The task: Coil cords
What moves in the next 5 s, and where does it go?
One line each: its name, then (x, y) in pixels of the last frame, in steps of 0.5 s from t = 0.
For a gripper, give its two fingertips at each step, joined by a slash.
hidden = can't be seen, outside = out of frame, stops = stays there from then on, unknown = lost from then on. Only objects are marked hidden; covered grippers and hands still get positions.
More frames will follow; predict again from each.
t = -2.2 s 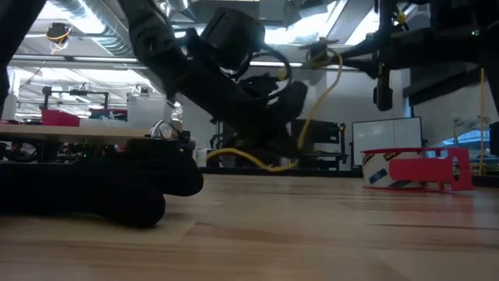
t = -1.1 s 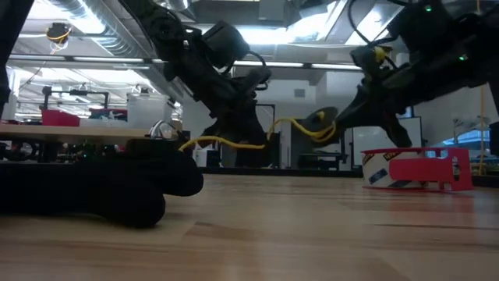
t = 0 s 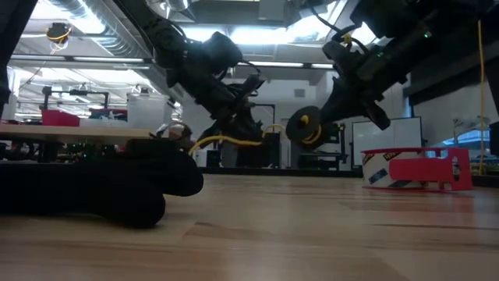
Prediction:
dark spool: (307, 128) (316, 136) (313, 131) (308, 131) (302, 142) (292, 143) (285, 126) (292, 109) (291, 93) (293, 85) (301, 85)
yellow cord: (262, 138) (264, 137) (263, 140) (261, 139) (260, 140) (256, 139) (247, 139) (243, 142) (244, 138) (249, 134) (252, 130)
robot's left gripper: (261, 141)/(261, 141) (271, 135)/(271, 135) (282, 121)/(282, 121) (282, 122)/(282, 122) (284, 120)/(284, 120) (291, 116)/(291, 116) (295, 114)/(295, 114) (280, 124)/(280, 123) (273, 124)/(274, 124) (267, 137)/(272, 135) (253, 148)/(258, 147)
robot's right gripper: (317, 122)/(317, 123) (324, 130)/(324, 130) (323, 129)/(323, 129) (319, 123)/(319, 123) (310, 145)/(311, 145) (304, 135)/(304, 135) (295, 123)/(295, 123) (303, 97)/(304, 97) (301, 87)/(302, 87) (303, 79)/(303, 80) (312, 80)/(312, 81)

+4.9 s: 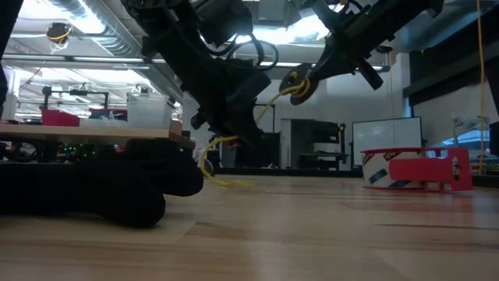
dark spool: (299, 85) (308, 85) (314, 93) (318, 98) (317, 97) (313, 94) (309, 97) (298, 117) (287, 122) (287, 123) (292, 128)
yellow cord: (251, 131) (257, 127) (262, 125) (266, 123) (265, 124) (263, 126) (259, 133) (253, 141) (247, 145) stops
robot's left gripper: (254, 148)/(259, 147) (254, 148)/(259, 147) (256, 146)/(260, 145) (264, 139)/(268, 139) (264, 139)/(267, 138) (257, 146)/(257, 146) (235, 166)/(235, 166) (245, 164)/(245, 164) (234, 169)/(234, 169) (241, 163)/(241, 163) (251, 150)/(251, 150)
robot's right gripper: (309, 80)/(309, 80) (316, 81)/(317, 82) (323, 88)/(323, 89) (326, 91)/(326, 92) (326, 91)/(326, 92) (322, 89)/(323, 89) (322, 87)/(322, 87) (314, 109)/(315, 109) (305, 122)/(305, 122) (299, 115)/(300, 115) (310, 127)/(311, 127)

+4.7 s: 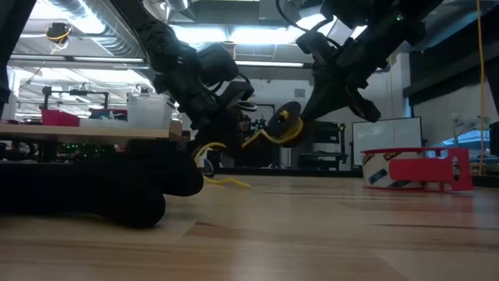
dark spool: (289, 125) (294, 129) (293, 130) (293, 137) (293, 146) (284, 139) (274, 129) (273, 120) (275, 99) (279, 85) (282, 81)
yellow cord: (247, 147) (247, 146) (245, 146) (249, 146) (253, 142) (254, 127) (254, 123) (272, 133) (279, 130) (279, 124) (277, 124)
robot's left gripper: (242, 160)/(242, 160) (250, 150)/(250, 150) (244, 156)/(244, 156) (251, 150)/(251, 150) (265, 138)/(265, 138) (286, 112)/(286, 112) (290, 112)/(290, 112) (290, 115)/(292, 109) (289, 122)/(290, 120) (284, 128)/(285, 128) (278, 137)/(278, 136)
robot's right gripper: (304, 121)/(304, 121) (310, 126)/(311, 127) (303, 119)/(303, 119) (302, 118)/(303, 118) (304, 141)/(305, 141) (293, 130)/(294, 130) (287, 122)/(287, 122) (283, 118)/(283, 118) (287, 97)/(287, 98) (290, 70)/(291, 70) (296, 67)/(297, 68)

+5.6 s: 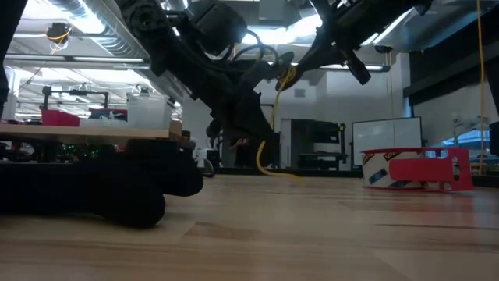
dark spool: (285, 76) (305, 93) (312, 122) (315, 133) (307, 128) (301, 122) (286, 95) (281, 86) (279, 83) (277, 81) (276, 80)
yellow cord: (275, 123) (282, 124) (282, 139) (330, 148) (339, 147) (334, 143) (318, 123) (311, 116) (307, 113) (306, 112) (303, 110)
robot's left gripper: (273, 142)/(273, 141) (270, 142)/(270, 141) (272, 140)/(273, 140) (266, 146)/(269, 142) (268, 151)/(272, 147) (302, 143)/(306, 143) (308, 142)/(313, 141) (317, 126)/(321, 123) (319, 125)/(323, 122) (315, 126)/(320, 123) (312, 126)/(318, 124)
robot's right gripper: (298, 70)/(299, 70) (317, 90)/(318, 90) (325, 120)/(325, 121) (325, 127)/(326, 127) (318, 122)/(318, 122) (312, 117)/(312, 117) (289, 94)/(289, 94) (288, 90)/(288, 90) (283, 81)/(283, 81) (280, 75)/(280, 76) (280, 76)/(280, 76)

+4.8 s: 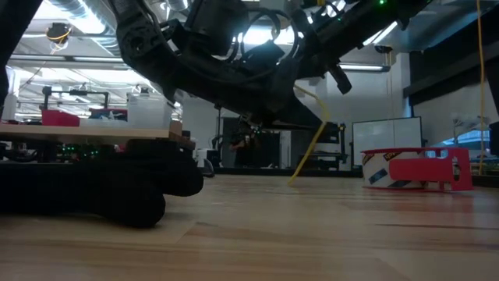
dark spool: (279, 83) (272, 75) (279, 79) (293, 93) (309, 110) (318, 125) (320, 140) (317, 147) (305, 141) (295, 135) (292, 116)
yellow cord: (306, 112) (297, 107) (294, 117) (294, 131) (293, 146) (294, 155) (295, 156) (297, 148) (295, 139) (289, 140) (284, 127)
robot's left gripper: (313, 126)/(318, 124) (312, 126)/(317, 124) (307, 141)/(308, 140) (295, 171)/(295, 171) (259, 181)/(259, 181) (255, 177)/(255, 177) (269, 160)/(269, 160) (293, 131)/(293, 131) (310, 114)/(310, 114) (306, 122)/(306, 122) (301, 115)/(301, 115)
robot's right gripper: (282, 79)/(282, 79) (275, 70)/(276, 70) (278, 73)/(278, 73) (297, 88)/(298, 88) (326, 113)/(326, 113) (326, 113)/(326, 113) (329, 136)/(329, 136) (325, 140)/(326, 141) (309, 128)/(310, 129) (304, 123)/(305, 124) (302, 103)/(302, 103)

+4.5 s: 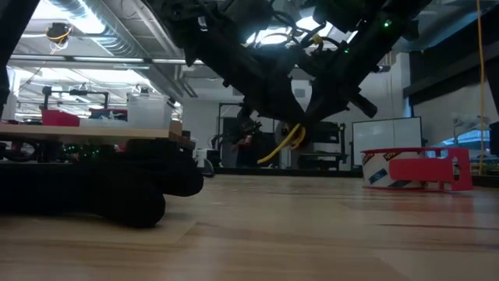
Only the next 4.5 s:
dark spool: (295, 135) (292, 116) (289, 108) (286, 104) (286, 102) (287, 91) (294, 95) (303, 108) (292, 128) (288, 137)
yellow cord: (289, 140) (284, 127) (284, 120) (285, 117) (284, 117) (288, 105) (292, 107) (296, 117) (290, 133) (290, 140)
robot's left gripper: (306, 122)/(306, 122) (301, 115)/(301, 115) (300, 115)/(301, 115) (291, 126)/(296, 126) (281, 136)/(285, 136) (270, 144)/(274, 145) (262, 150)/(262, 150) (250, 146)/(250, 146) (256, 141)/(256, 141) (272, 127)/(272, 127)
robot's right gripper: (304, 123)/(305, 124) (302, 103)/(302, 103) (298, 95)/(298, 95) (297, 94)/(298, 95) (298, 94)/(298, 94) (301, 82)/(301, 82) (305, 84)/(305, 85) (317, 98)/(318, 99) (306, 125)/(306, 125) (301, 135)/(301, 135)

